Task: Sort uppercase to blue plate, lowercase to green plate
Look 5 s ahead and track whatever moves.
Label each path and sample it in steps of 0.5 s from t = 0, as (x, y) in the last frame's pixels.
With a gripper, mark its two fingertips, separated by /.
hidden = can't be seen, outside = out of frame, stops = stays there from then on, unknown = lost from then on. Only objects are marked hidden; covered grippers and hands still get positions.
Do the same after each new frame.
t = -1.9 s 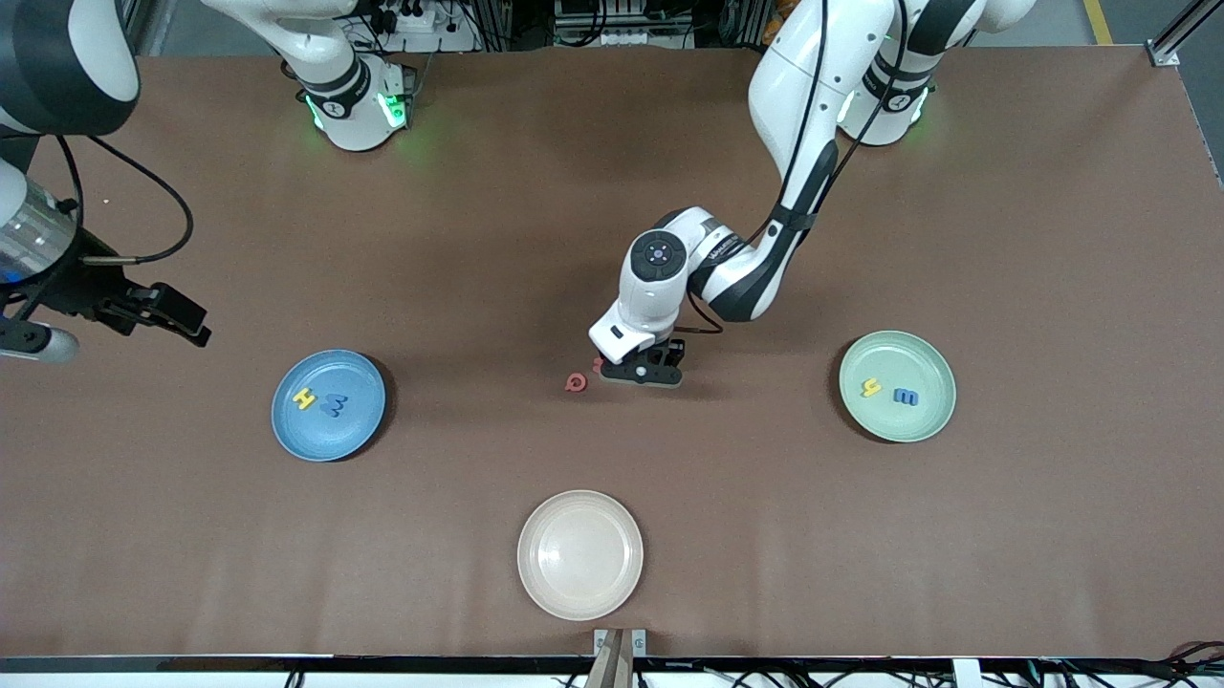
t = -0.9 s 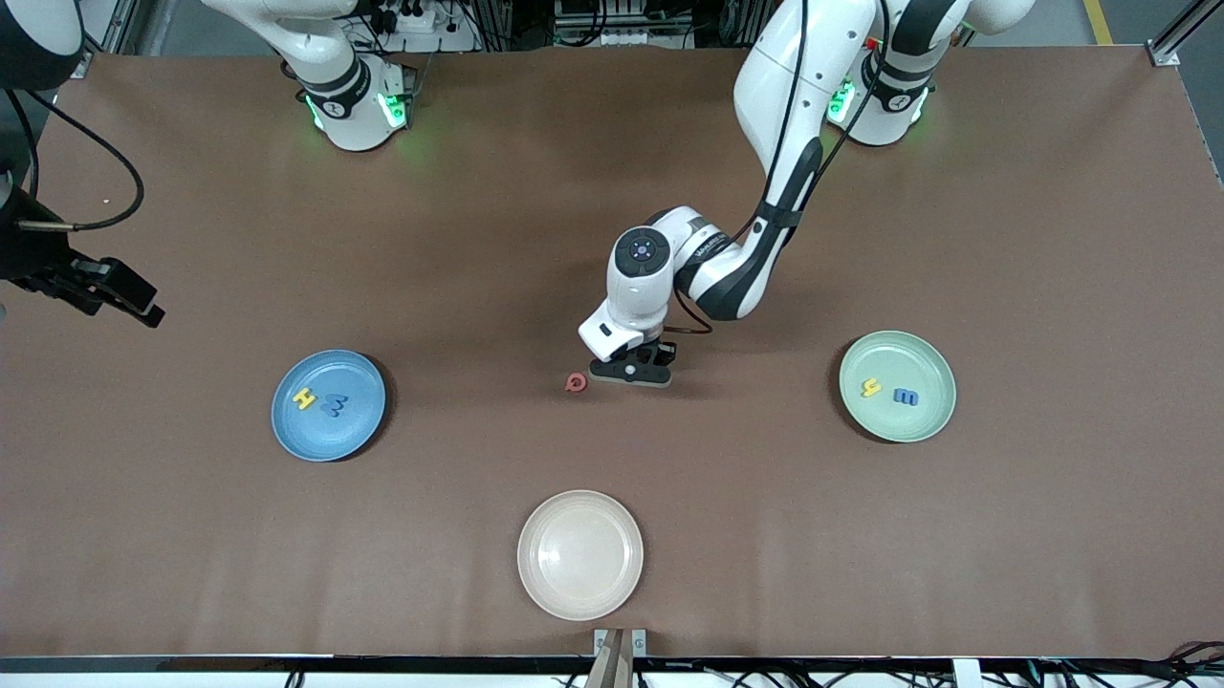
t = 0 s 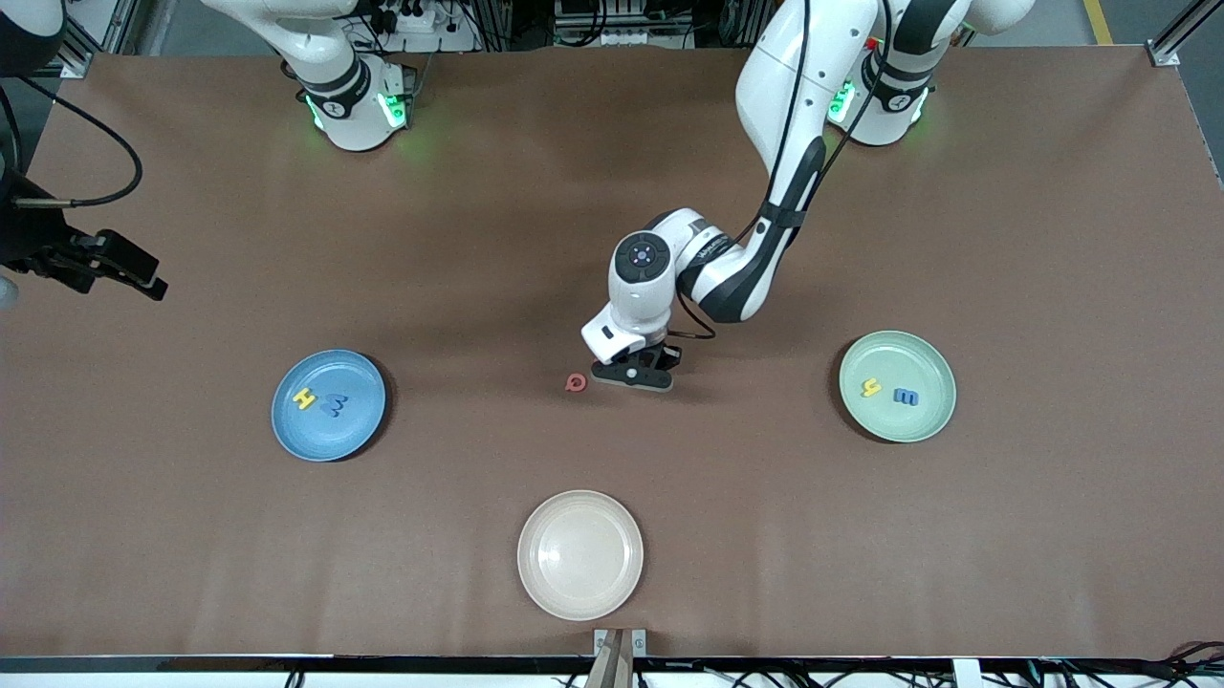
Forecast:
robot's left gripper: (633, 370)/(647, 372) (698, 383)/(713, 387) (833, 398)/(848, 404) (892, 395)/(907, 400) (882, 389)/(913, 401) (851, 386)/(887, 395) (810, 382)/(848, 389) (791, 382)/(830, 385) (788, 381)/(826, 384) (786, 378)/(822, 381) (780, 376)/(812, 378)
robot's right gripper: (95, 287)/(162, 294) (95, 285)/(167, 291) (170, 296)/(239, 302) (324, 322)/(383, 336) (450, 361)/(497, 385) (517, 364)/(553, 391) (549, 372)/(579, 398) (556, 377)/(584, 401) (559, 379)/(582, 399) (567, 383)/(580, 393) (548, 392)/(562, 402)

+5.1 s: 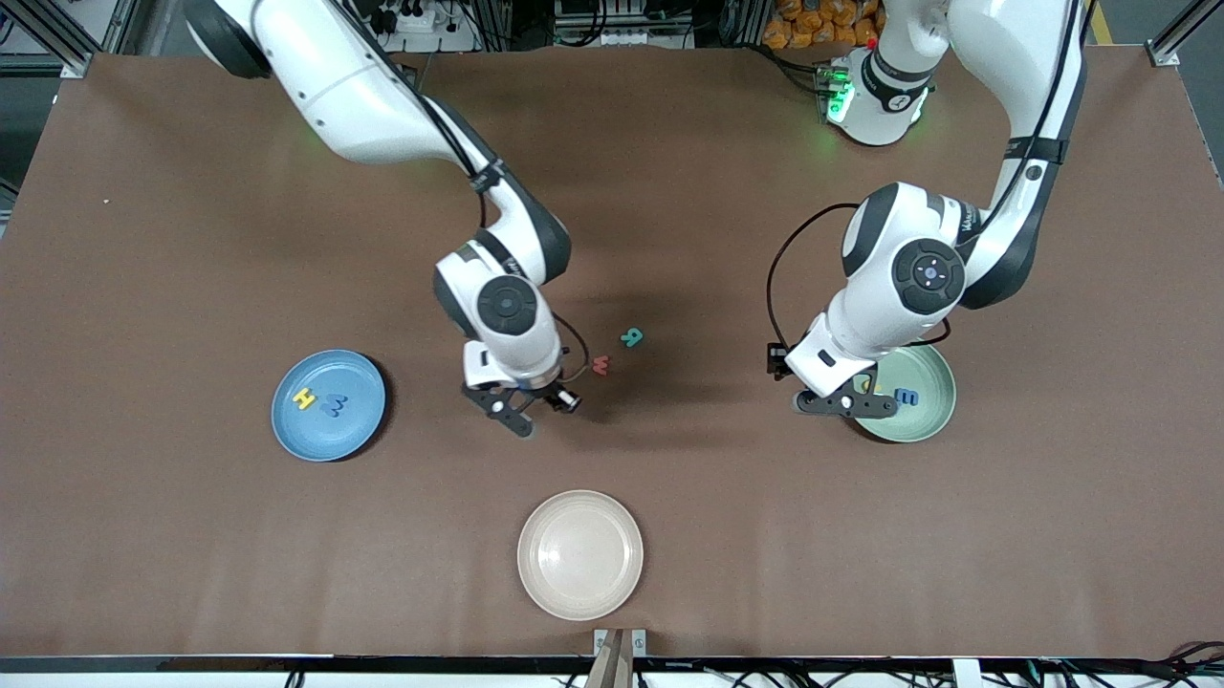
robot's left gripper: (777, 375)/(809, 377) (710, 350)/(742, 349) (618, 333)/(652, 330) (595, 348)/(631, 346) (587, 358)/(623, 357) (583, 355)/(617, 361) (587, 360)/(617, 368) (590, 369)/(613, 375) (593, 372)/(607, 375) (599, 372)/(613, 375) (637, 377)/(652, 381)
robot's right gripper: (540, 395)/(554, 406) (404, 406)/(422, 416) (314, 399)/(331, 407) (327, 400)/(347, 409) (299, 401)/(336, 418) (270, 379)/(310, 396) (272, 372)/(307, 387) (259, 354)/(290, 364) (186, 331)/(235, 337) (143, 319)/(213, 322) (142, 308)/(214, 310)

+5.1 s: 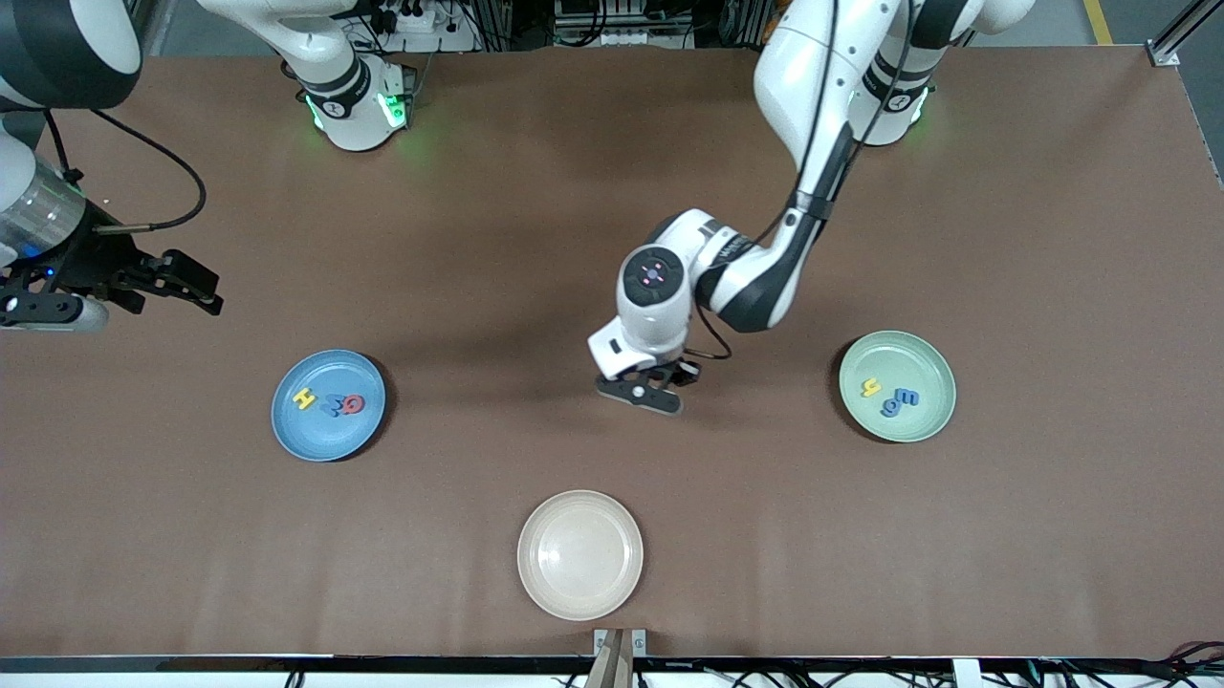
robot's left gripper: (647, 378)/(662, 382) (769, 393)/(784, 400) (866, 389)/(882, 397) (887, 385)/(904, 393) (934, 391)/(973, 403) (984, 369)/(1050, 385) (1013, 342)/(1092, 347) (1033, 318)/(1114, 321) (1022, 319)/(1102, 319) (1023, 319)/(1103, 319) (1011, 323)/(1090, 324)
robot's right gripper: (145, 307)/(217, 309) (149, 298)/(221, 299) (140, 298)/(212, 300) (142, 298)/(214, 300) (161, 299)/(233, 299) (332, 311)/(397, 320) (508, 308)/(560, 329) (581, 314)/(621, 339) (612, 318)/(643, 343) (620, 325)/(643, 345) (622, 329)/(635, 340)

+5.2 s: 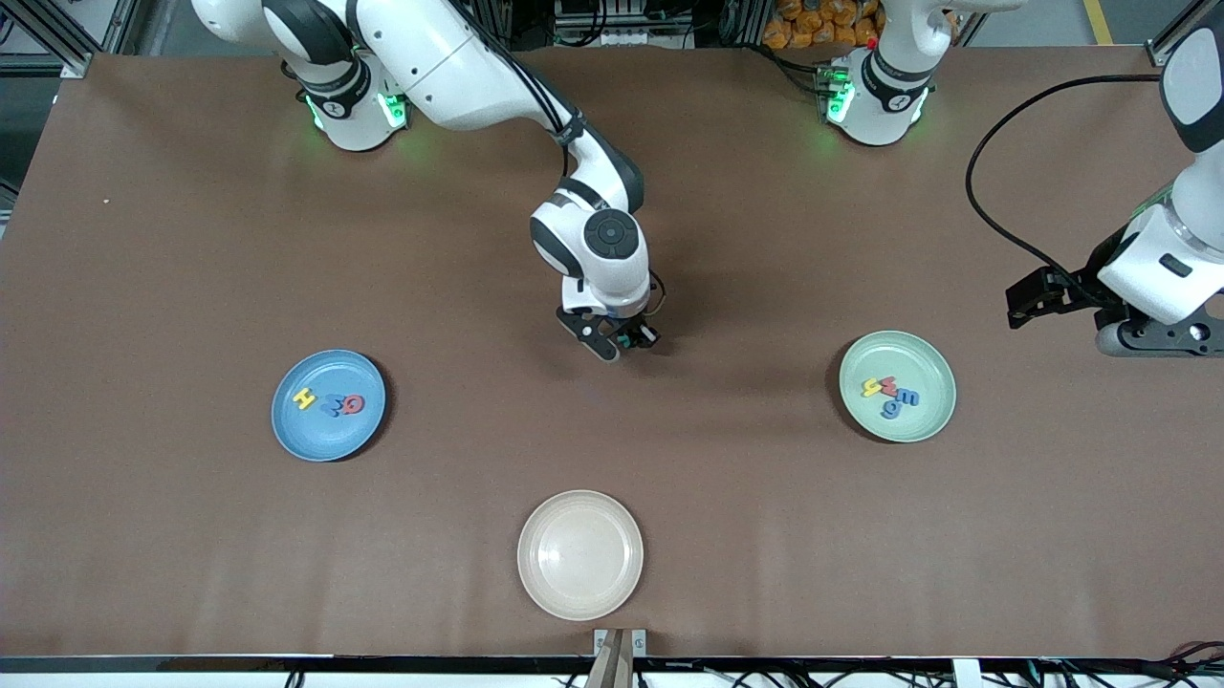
teal letter R: (627, 338) hidden hidden hidden hidden (316, 376) stops
robot's left gripper: (1014, 323)/(1093, 323) (1018, 310)/(1098, 311) (1024, 311)/(1104, 310) (1006, 314)/(1082, 303) (1057, 312)/(1139, 308) (1077, 300)/(1161, 295) (1086, 288)/(1170, 282) (1080, 287)/(1164, 281) (1079, 289)/(1162, 283) (1071, 288)/(1154, 284) (1066, 290)/(1148, 286)
robot's right gripper: (623, 332)/(633, 341) (572, 352)/(585, 361) (425, 370)/(440, 377) (292, 368)/(308, 372) (293, 381)/(312, 387) (262, 380)/(308, 394) (204, 360)/(260, 375) (120, 317)/(188, 326) (112, 305)/(182, 312) (103, 306)/(174, 311) (96, 306)/(169, 311)

